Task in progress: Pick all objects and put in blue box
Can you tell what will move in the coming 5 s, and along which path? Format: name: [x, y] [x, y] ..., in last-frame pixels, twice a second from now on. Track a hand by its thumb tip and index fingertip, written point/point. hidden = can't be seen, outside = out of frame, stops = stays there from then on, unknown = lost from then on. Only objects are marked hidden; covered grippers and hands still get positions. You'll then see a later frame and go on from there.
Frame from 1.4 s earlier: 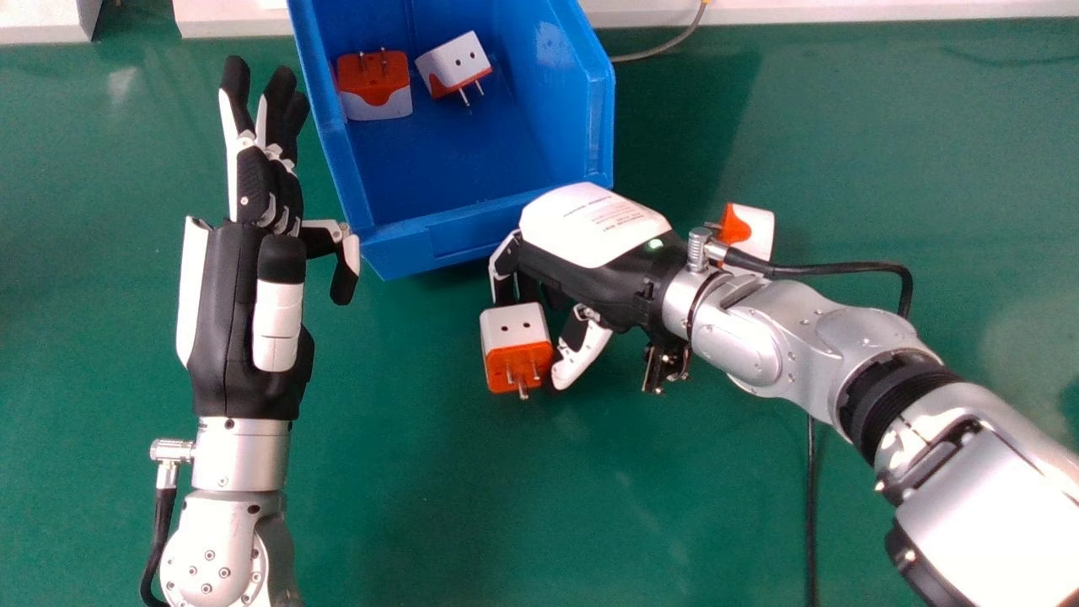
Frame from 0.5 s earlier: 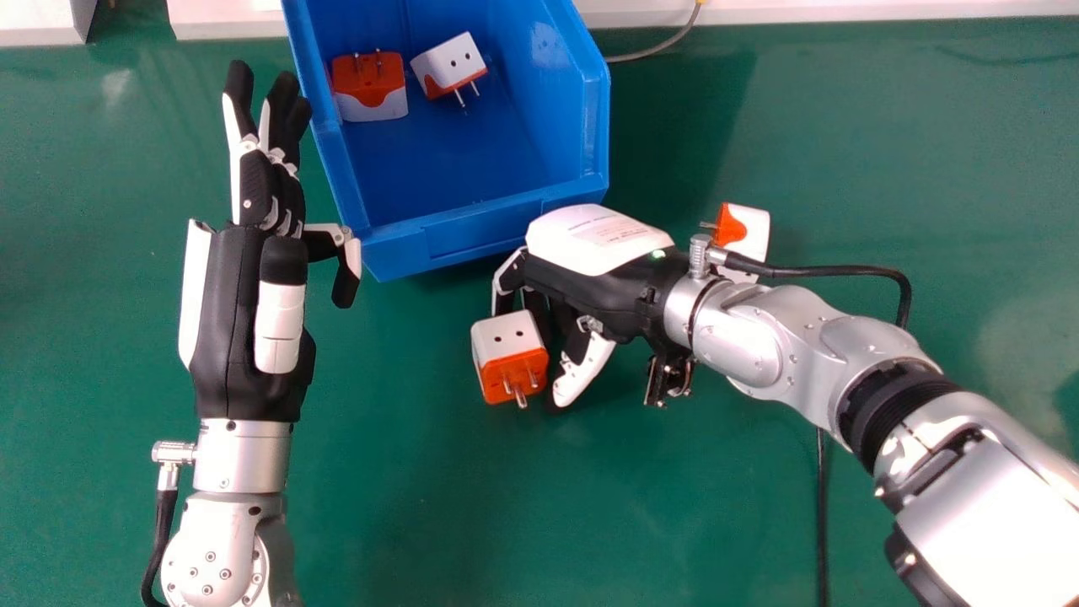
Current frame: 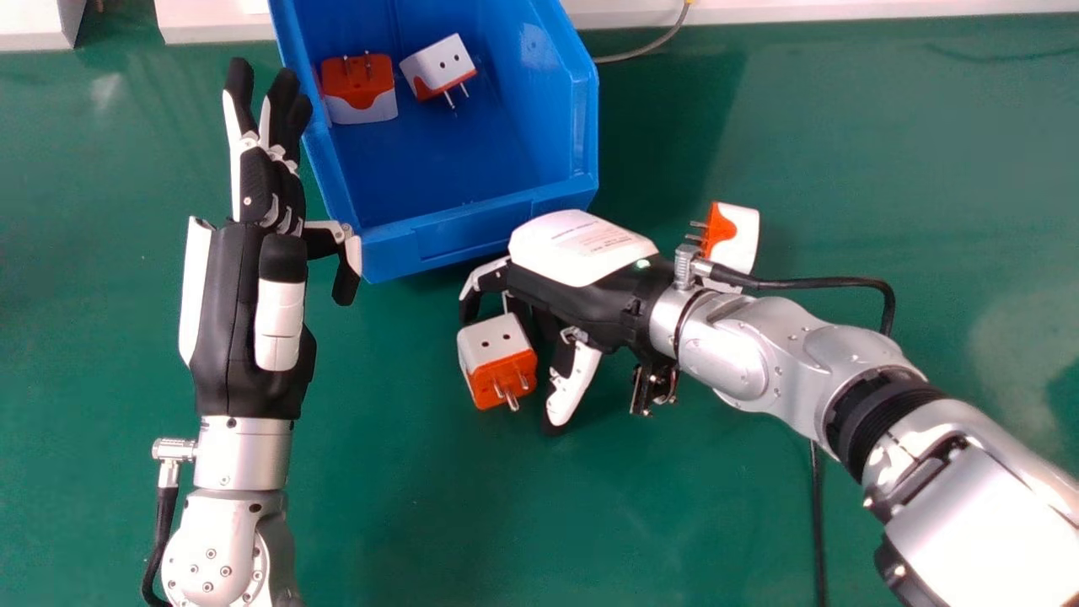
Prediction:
white and orange plug adapter: [497, 361] [490, 368] [483, 375] [479, 380] [478, 383] [477, 386] [478, 387] [486, 396] [493, 401] [500, 400] [503, 393]
right robot hand: [551, 427]/[467, 320] [538, 436]/[451, 323] [525, 445]/[435, 326] [512, 454]/[421, 340] [497, 462]/[411, 373] [482, 470]/[401, 407] [487, 463]/[415, 413] [499, 466]/[429, 420] [500, 462]/[433, 417] [506, 454]/[441, 407] [508, 438]/[442, 390]

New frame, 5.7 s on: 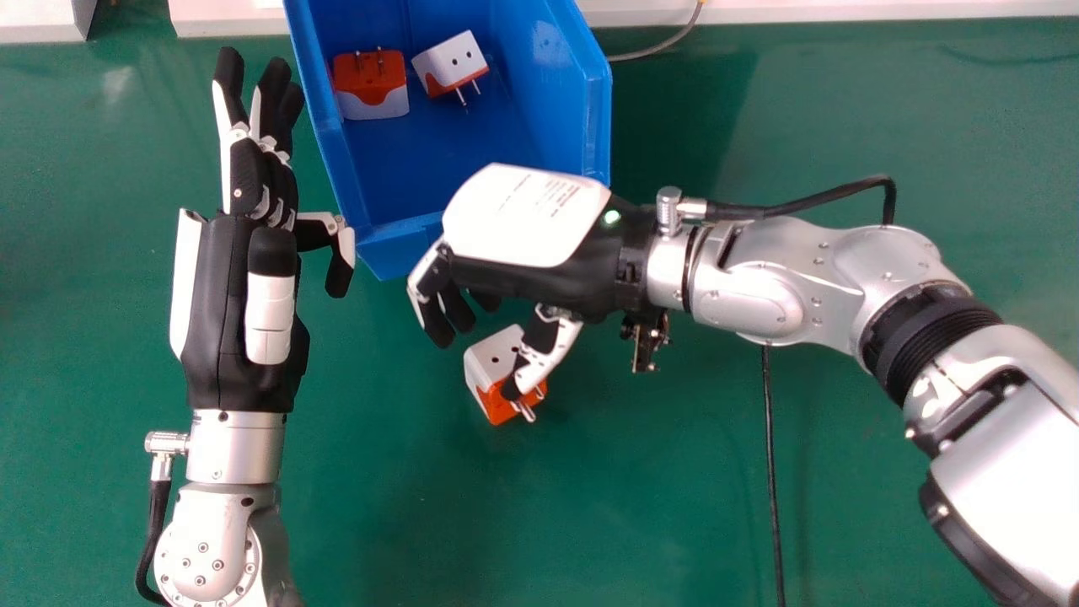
white and orange plug adapter: [506, 374] [506, 374] [508, 374] [506, 372] [502, 367] [498, 363] [497, 362] stops
right robot hand: [509, 393]/[443, 341] [502, 367]/[435, 312] [515, 375]/[423, 302] [532, 395]/[414, 302] [548, 416]/[410, 308] [552, 425]/[413, 317] [538, 417]/[426, 331] [523, 409]/[438, 345] [520, 394]/[448, 338] [524, 374]/[456, 317] [523, 380]/[457, 326]

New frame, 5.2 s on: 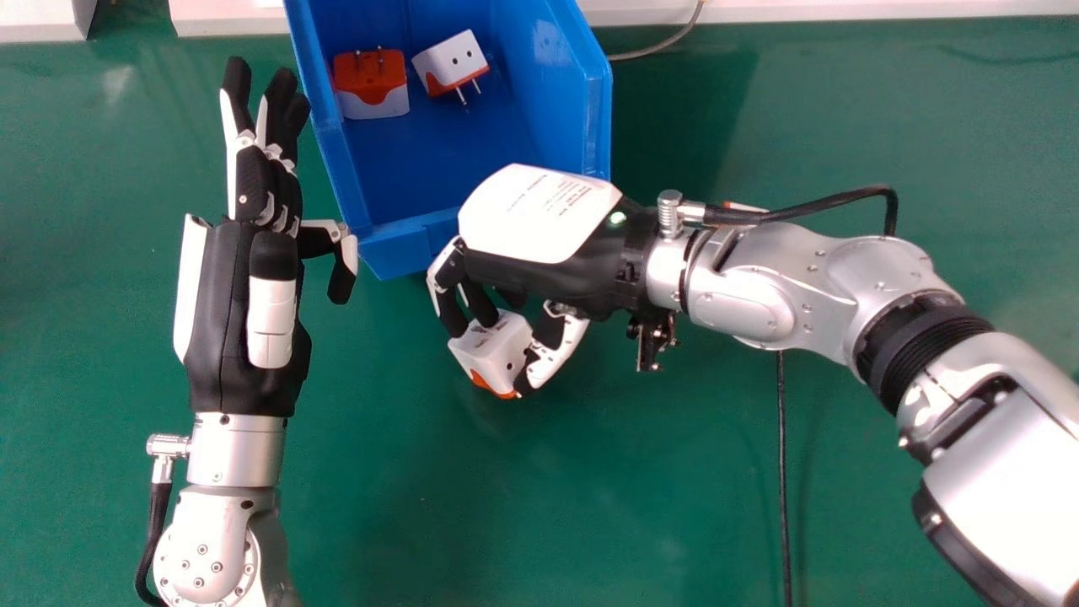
white and orange plug adapter: [494, 354] [491, 346] [489, 337] [485, 336] [483, 336] [482, 341] [494, 353] [504, 359] [504, 327] [497, 212] [488, 116]
right robot hand: [523, 384]/[457, 332] [542, 409]/[437, 320] [561, 433]/[416, 309] [559, 441]/[418, 310] [555, 442]/[415, 314] [551, 440]/[423, 338] [550, 437]/[442, 352] [550, 434]/[456, 355] [546, 407]/[453, 322] [522, 303]/[440, 204] [499, 210]/[439, 111]

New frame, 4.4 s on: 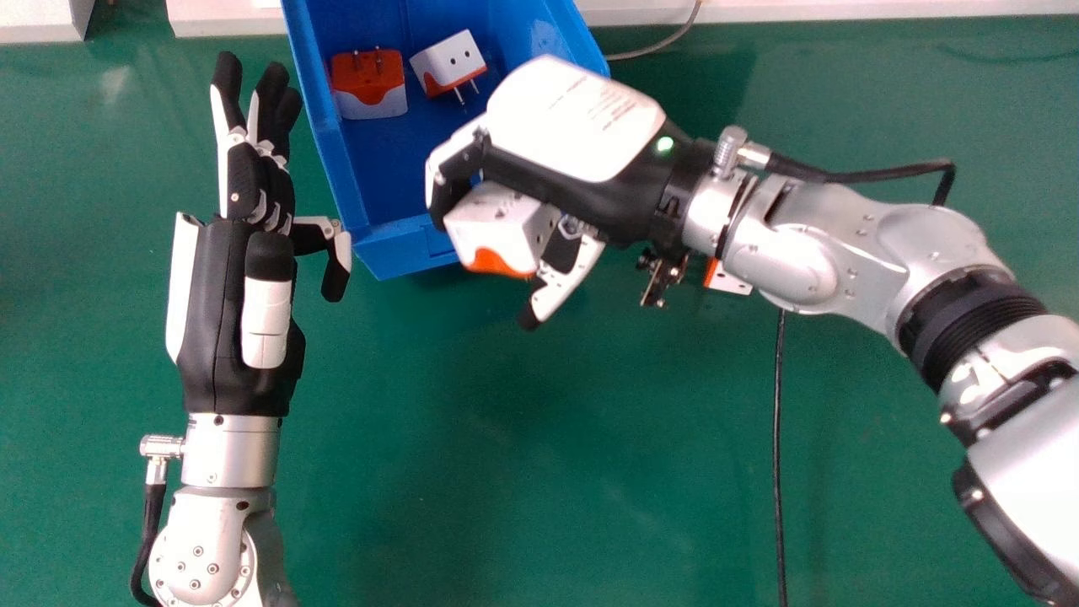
white and orange plug adapter: [499, 231] [490, 135] [481, 39] [480, 17] [460, 13] [437, 51] [428, 84] [423, 105] stops
white and orange plug adapter: [450, 66] [450, 66] [450, 66] [450, 66] [450, 66] hidden hidden [474, 57] stops
left robot hand: [332, 295]/[276, 67] [338, 295]/[285, 69] [343, 295]/[293, 70] [344, 293]/[293, 69] [347, 290]/[295, 64] [356, 288]/[312, 62] [356, 288]/[315, 62] [352, 286]/[309, 59] [351, 293]/[301, 68] [351, 296]/[304, 72] [353, 295]/[311, 72]
right robot hand: [526, 322]/[440, 223] [504, 229]/[439, 130] [481, 135]/[439, 37] [477, 115]/[437, 0] [450, 106]/[415, 0] [440, 147]/[394, 7] [437, 152]/[396, 3] [455, 165]/[420, 0] [633, 215]/[615, 0] [743, 204]/[763, 0] [754, 217]/[797, 0]

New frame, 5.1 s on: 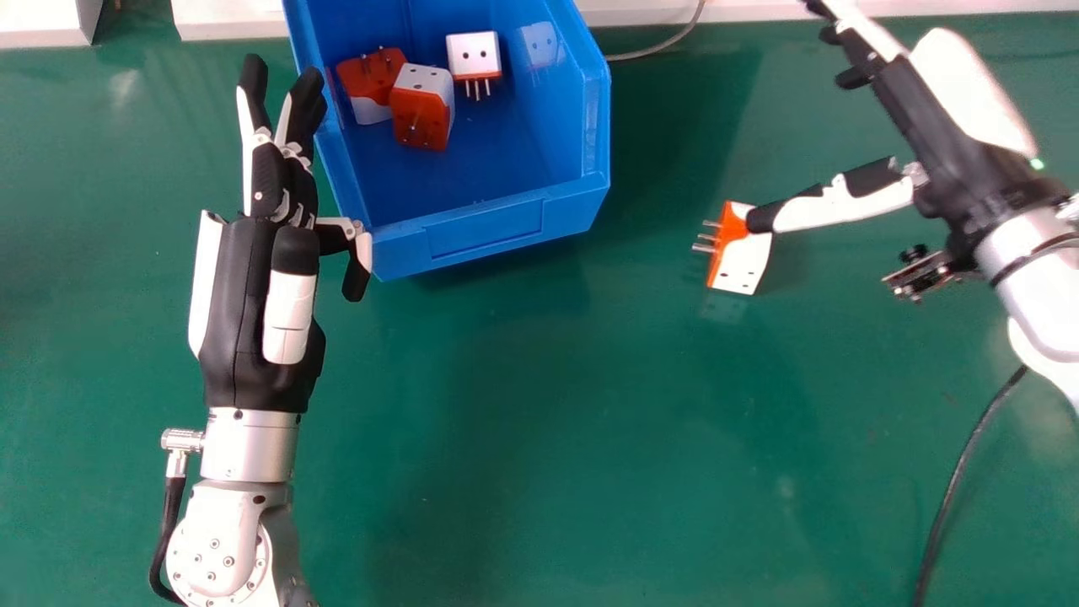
left robot hand: [354, 295]/[312, 72] [355, 296]/[319, 72] [356, 297]/[320, 72] [354, 298]/[322, 76] [351, 298]/[330, 76] [352, 297]/[335, 77] stops
right robot hand: [752, 221]/[799, 0] [718, 238]/[770, 24] [708, 280]/[744, 81] [710, 337]/[720, 150] [701, 354]/[701, 170] [705, 338]/[703, 152] [709, 323]/[705, 134] [711, 307]/[705, 116] [697, 327]/[677, 140] [681, 342]/[654, 157] [699, 351]/[662, 169]

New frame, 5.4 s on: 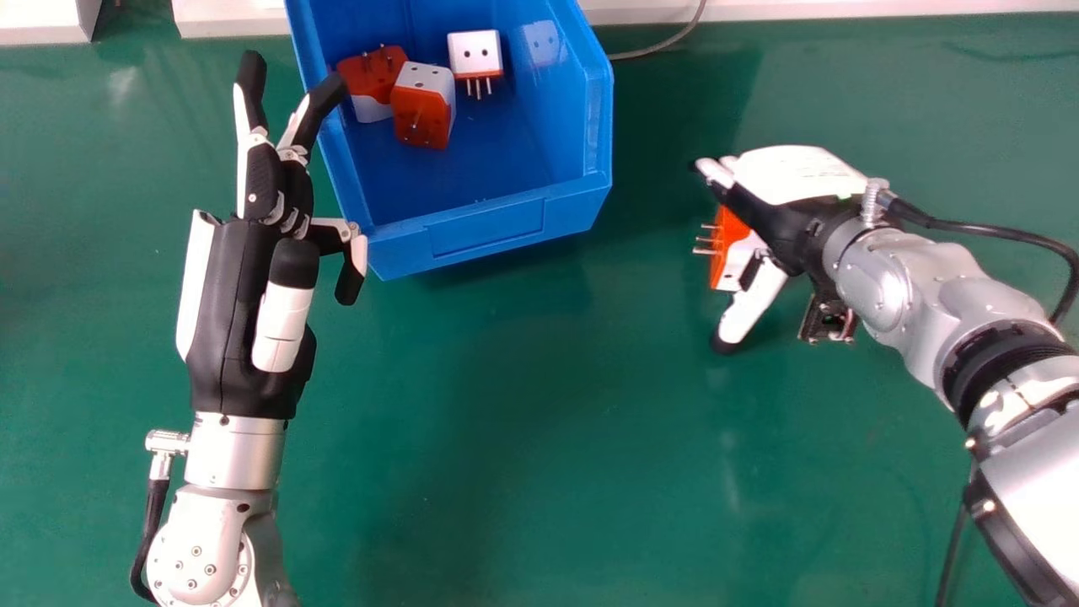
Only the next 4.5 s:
white and orange plug adapter: [738, 248] [738, 248] [738, 248] [738, 248] [738, 248] [736, 244] [719, 196] [691, 120] [647, 46] [552, 8]
right robot hand: [723, 344]/[693, 164] [733, 342]/[706, 167] [736, 341]/[704, 178] [738, 341]/[701, 189] [740, 318]/[711, 191] [734, 292]/[718, 195] [714, 243]/[717, 146] [685, 172]/[713, 63] [642, 104]/[682, 7] [550, 64]/[585, 0]

